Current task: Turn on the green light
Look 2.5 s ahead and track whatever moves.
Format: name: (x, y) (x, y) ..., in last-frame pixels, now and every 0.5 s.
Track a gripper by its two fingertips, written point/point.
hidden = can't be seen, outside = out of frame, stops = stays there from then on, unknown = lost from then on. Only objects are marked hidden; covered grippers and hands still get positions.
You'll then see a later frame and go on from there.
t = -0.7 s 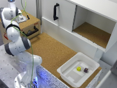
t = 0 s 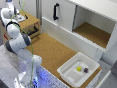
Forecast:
gripper: (15, 23)/(13, 24) (15, 24)/(15, 24) (15, 24)/(15, 24) (15, 21)/(15, 21) (20, 20)/(18, 21) (26, 22)/(19, 22)

